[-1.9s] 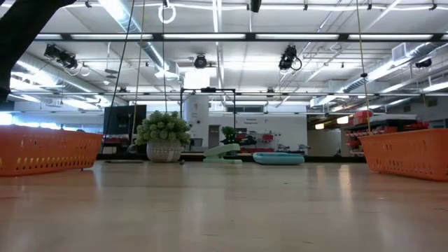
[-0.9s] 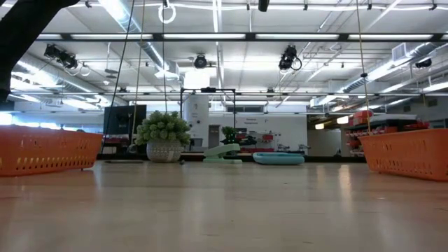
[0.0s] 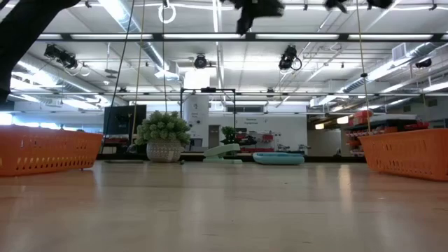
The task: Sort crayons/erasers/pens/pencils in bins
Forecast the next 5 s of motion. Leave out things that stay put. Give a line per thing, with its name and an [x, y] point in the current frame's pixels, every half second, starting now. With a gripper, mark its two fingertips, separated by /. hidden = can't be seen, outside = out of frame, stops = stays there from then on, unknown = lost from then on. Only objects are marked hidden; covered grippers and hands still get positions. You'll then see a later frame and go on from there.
robot's left gripper: [284, 8]/[286, 2] [230, 73]/[231, 71] [194, 128]/[195, 127] [189, 135]/[192, 134] [186, 139]/[192, 139] [188, 138]/[195, 138] [187, 138]/[193, 138] [182, 141]/[191, 142] [179, 150]/[189, 151] [179, 160]/[189, 162] [182, 163]/[188, 164]
robot's right gripper: [322, 4]/[324, 6] [377, 85]/[381, 88] [408, 125]/[412, 126] [407, 141]/[411, 143] [399, 141]/[403, 143] [407, 158]/[412, 159] [394, 162]/[406, 166] [381, 152]/[396, 157] [382, 150]/[396, 155] [390, 148]/[405, 154] [389, 146]/[403, 153]

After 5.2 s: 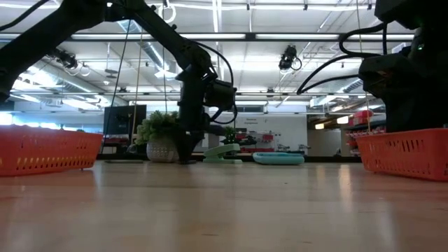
black marker: [187, 162] [218, 125] [251, 83] hidden hidden hidden hidden hidden hidden hidden hidden
robot's left gripper: [184, 163]/[185, 164] [201, 137]/[202, 137] [266, 60]/[267, 59] [298, 12]/[298, 11] [247, 64]/[248, 62] [155, 107]/[155, 105] [121, 137]/[120, 136] [119, 152]/[117, 153] [118, 163]/[117, 164] [118, 164]/[118, 164] [113, 161]/[113, 161]
robot's right gripper: [389, 146]/[403, 152] [373, 108]/[385, 119] [327, 15]/[330, 30] [322, 2]/[325, 18] [341, 20]/[345, 38] [343, 31]/[348, 47] [335, 41]/[340, 55] [333, 43]/[339, 57] [333, 43]/[339, 57] [334, 45]/[340, 59] [336, 49]/[343, 63]

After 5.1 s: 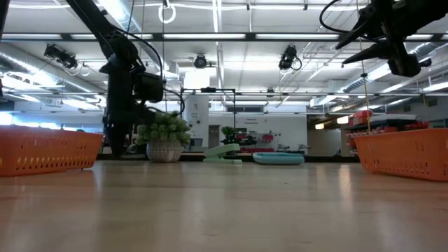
gray pen: [127, 155] [152, 122] [220, 62] [229, 45] [232, 38] [233, 36] [233, 37] [240, 43] [295, 73] [407, 106] hidden
robot's left gripper: [116, 158]/[116, 158] [151, 127]/[152, 125] [214, 70]/[214, 66] [228, 46]/[228, 42] [230, 41]/[230, 36] [230, 40]/[230, 36] [230, 41]/[231, 37] [230, 41]/[230, 36] [223, 50]/[223, 39] [221, 53]/[221, 44] [221, 50]/[221, 44]
robot's right gripper: [336, 50]/[343, 63] [334, 51]/[341, 64] [305, 26]/[309, 40] [271, 26]/[274, 40] [223, 27]/[228, 44] [221, 27]/[226, 40] [227, 41]/[229, 45] [227, 38]/[228, 41] [283, 69]/[285, 72] [417, 112]/[419, 114] [432, 152]/[436, 153]

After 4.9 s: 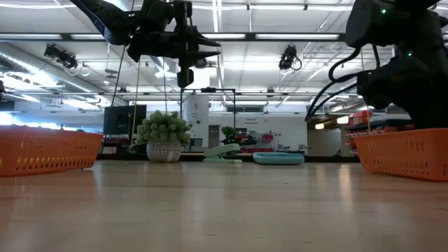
robot's left gripper: [221, 51]/[221, 44] [218, 32]/[218, 31] outside [164, 4]/[164, 4] [143, 17]/[143, 16] [116, 22]/[116, 22] [116, 42]/[115, 40] stops
robot's right gripper: [434, 149]/[438, 150] [430, 158]/[435, 159] [355, 62]/[358, 68] [355, 33]/[355, 34] [354, 49]/[354, 49] [362, 57]/[362, 57] [367, 43]/[367, 44] [354, 70]/[354, 71] [350, 93]/[350, 94] stops

